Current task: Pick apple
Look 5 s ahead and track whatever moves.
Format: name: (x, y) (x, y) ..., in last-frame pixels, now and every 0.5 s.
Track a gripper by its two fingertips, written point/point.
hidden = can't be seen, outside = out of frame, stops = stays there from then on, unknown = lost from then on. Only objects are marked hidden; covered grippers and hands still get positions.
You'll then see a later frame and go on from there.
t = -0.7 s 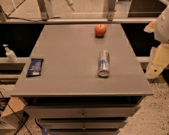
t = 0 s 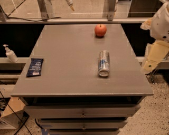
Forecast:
robot gripper: (143, 72)/(141, 27) (138, 67)/(138, 26) (133, 59)/(137, 20) (127, 47)/(136, 11) (121, 33)/(131, 2) (117, 33)/(129, 3) (109, 32)/(123, 5) (101, 33)/(116, 12) (96, 34)/(111, 17) (92, 35)/(106, 21) (89, 36)/(101, 25)

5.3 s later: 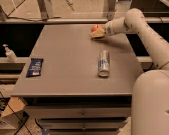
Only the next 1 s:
red apple: (97, 31) (99, 23) (99, 6)
robot gripper: (91, 35)/(96, 27) (93, 28)/(97, 20) (92, 13)/(96, 5)

